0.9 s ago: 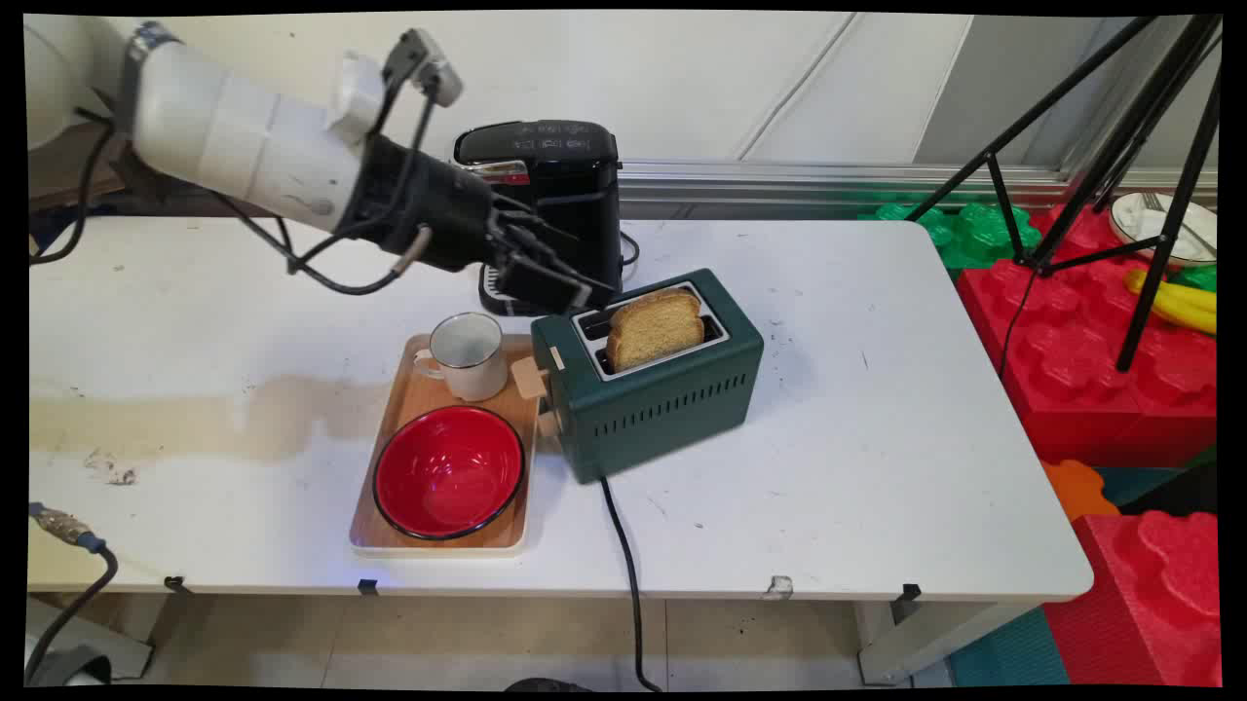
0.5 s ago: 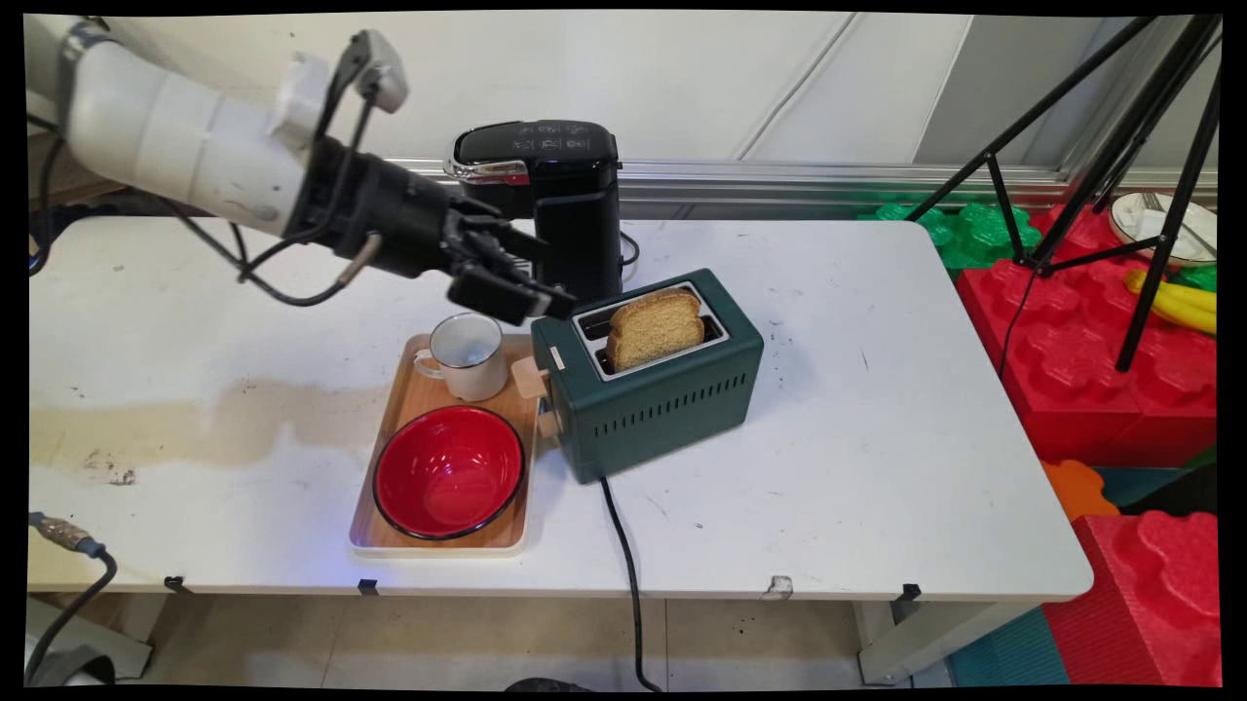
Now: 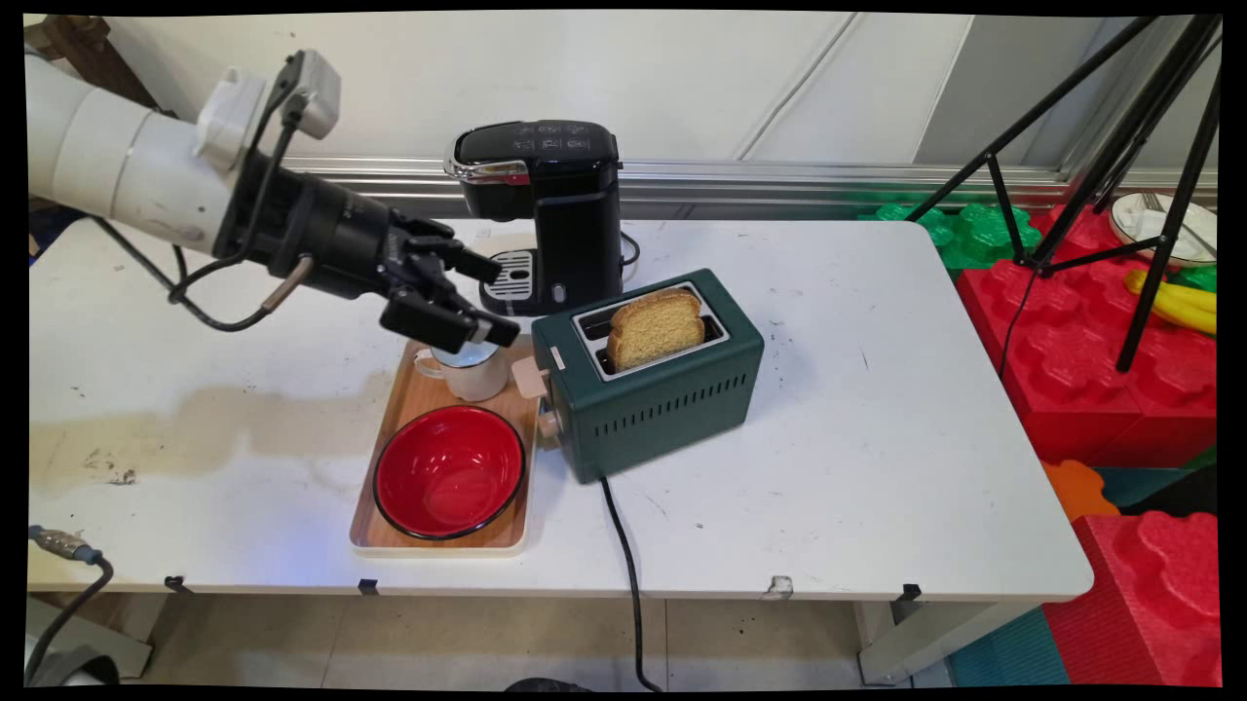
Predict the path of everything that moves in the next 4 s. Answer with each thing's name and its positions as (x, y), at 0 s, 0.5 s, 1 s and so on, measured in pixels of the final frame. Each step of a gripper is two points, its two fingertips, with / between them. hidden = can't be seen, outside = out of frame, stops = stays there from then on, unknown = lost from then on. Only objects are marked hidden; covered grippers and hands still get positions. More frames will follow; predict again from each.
slice of bread: (655, 333) (655, 333) (655, 333) (655, 333) (655, 336) (655, 343) (655, 349) (655, 356) (655, 360)
beige toaster lever: (528, 378) (528, 378) (528, 378) (528, 378) (529, 383) (531, 393) (533, 402) (535, 411) (536, 417)
black robot gripper: (516, 335)/(499, 273) (509, 344)/(496, 299) (504, 349)/(502, 330) (510, 356)/(514, 348) (519, 368)/(523, 360) (525, 383)/(529, 375) (530, 397)/(534, 389) (531, 409)/(535, 401) (530, 415)/(534, 407)

